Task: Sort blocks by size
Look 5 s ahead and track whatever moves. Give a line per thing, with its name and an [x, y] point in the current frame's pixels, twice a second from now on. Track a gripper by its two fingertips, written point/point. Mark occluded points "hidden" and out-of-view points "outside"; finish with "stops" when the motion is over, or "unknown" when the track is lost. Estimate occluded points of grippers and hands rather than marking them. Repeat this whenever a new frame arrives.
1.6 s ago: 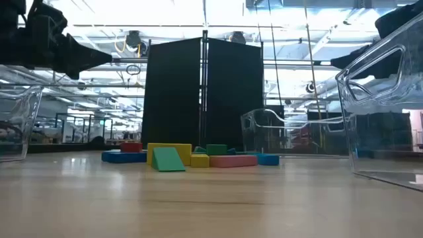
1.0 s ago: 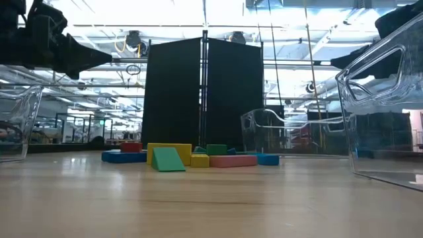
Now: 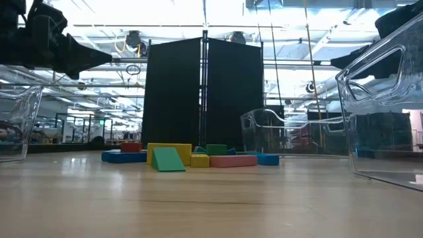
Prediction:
robot's left gripper: [110, 59]/[110, 59] [110, 59]/[110, 59] [110, 57]/[110, 57] [110, 49]/[110, 49] [109, 48]/[109, 46] [112, 57]/[112, 54] [113, 56]/[113, 54] [113, 56]/[113, 53] [113, 63]/[113, 61] stops
robot's right gripper: [332, 63]/[331, 63] [331, 60]/[331, 60] [331, 58]/[331, 58] [332, 55]/[331, 56] [325, 60]/[325, 60] [302, 51]/[302, 53] [260, 48]/[260, 51] [238, 58]/[239, 60] [212, 85]/[213, 86] [207, 116]/[207, 116] [217, 143]/[215, 141]

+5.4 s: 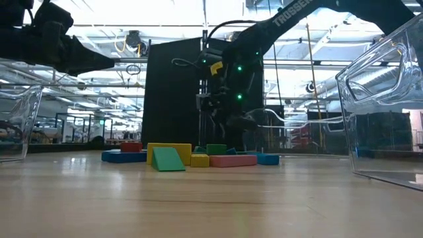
flat blue rectangular block: hidden hidden hidden hidden hidden hidden hidden [208, 108] [227, 95] [254, 90] [278, 122]
robot's left gripper: [113, 64]/[113, 63] [113, 64]/[113, 63] [113, 65]/[113, 63] [113, 74]/[113, 72] [113, 75]/[112, 73] [113, 75]/[112, 73] [113, 75]/[112, 73] [112, 77]/[112, 75] [112, 80]/[111, 78] [110, 84]/[110, 82] [110, 84]/[110, 81]
robot's right gripper: [220, 151]/[215, 145] [222, 151]/[214, 146] [220, 155]/[212, 151] [218, 153]/[213, 151] [219, 153]/[214, 152] [221, 155]/[216, 153] [218, 152]/[214, 150] [217, 123]/[214, 122] [240, 96]/[238, 97] [269, 87]/[267, 88] [301, 129]/[299, 130]

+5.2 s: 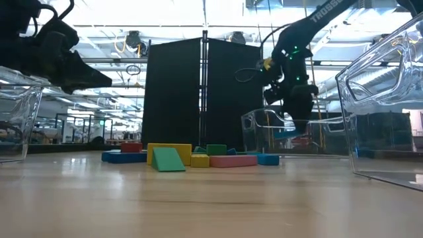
flat blue rectangular block: [288, 134] [290, 153] [290, 153] [290, 153] [290, 153] [290, 153] [290, 153] [290, 153] [290, 153] [292, 153] [298, 152]
clear plastic bin: [296, 133] [296, 133] [296, 133] [296, 133] [296, 133] [296, 133] [296, 133] [296, 133] [296, 133] [300, 133] [307, 134]
robot's right gripper: [301, 133]/[299, 134] [297, 135]/[296, 136] [295, 134]/[293, 135] [288, 113]/[286, 114] [269, 100]/[266, 101] [249, 100]/[245, 100] [234, 129]/[230, 128] [239, 148]/[233, 146] [244, 159]/[238, 156] [247, 158]/[245, 158] [252, 150]/[250, 150]

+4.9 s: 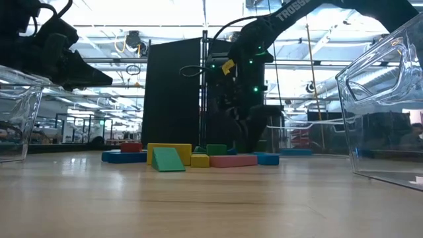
flat blue rectangular block: [296, 152] [304, 152] [309, 153] stops
flat green rectangular block: [250, 155] [251, 151] [252, 122] [267, 95] [288, 106] [300, 130] [302, 150] stops
clear plastic bin: [306, 134] [313, 134] [317, 134] stops
robot's right gripper: [250, 150]/[248, 150] [256, 150]/[255, 149] [251, 123]/[251, 122] [265, 98]/[265, 98] [289, 112]/[288, 112] [301, 136]/[301, 136] [299, 140]/[298, 140] [297, 136]/[295, 133] [282, 99]/[281, 99] [292, 98]/[287, 100] [298, 124]/[294, 124]

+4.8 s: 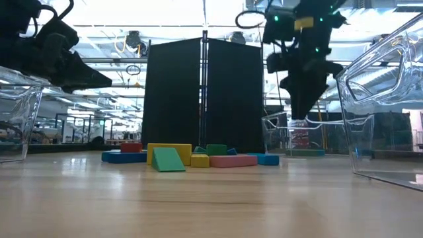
long blue block: [264, 159] [264, 159] [264, 159] [264, 159] [264, 159] [264, 159] [266, 153] [269, 145] [268, 127] [277, 107] [289, 104]
robot's left gripper: [110, 84]/[110, 82] [111, 83]/[111, 81] [110, 84]/[110, 82] [111, 83]/[111, 81] [112, 78]/[112, 76] [114, 71]/[114, 70] stops
robot's right gripper: [299, 120]/[294, 120] [297, 125]/[294, 125] [293, 126]/[291, 125] [267, 117]/[271, 121] [257, 128]/[266, 134] [253, 151]/[263, 153] [258, 158]/[268, 159] [265, 162]/[268, 162] [257, 128]/[260, 129] [268, 100]/[271, 101] [281, 108]/[283, 108]

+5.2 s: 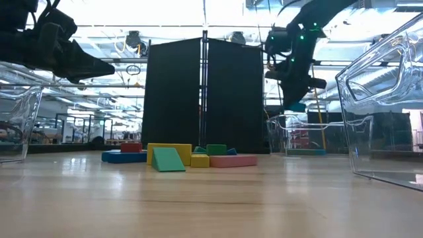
long blue block: [294, 106] [309, 123] [313, 137] [311, 151] stops
robot's right gripper: [288, 110]/[291, 110] [304, 129]/[306, 129] [302, 130]/[306, 130] [299, 126]/[303, 126] [280, 100]/[283, 100] [242, 76]/[243, 78] [236, 110]/[233, 110] [241, 144]/[233, 141] [247, 150]/[233, 147] [247, 165]/[234, 160] [244, 163]/[237, 161]

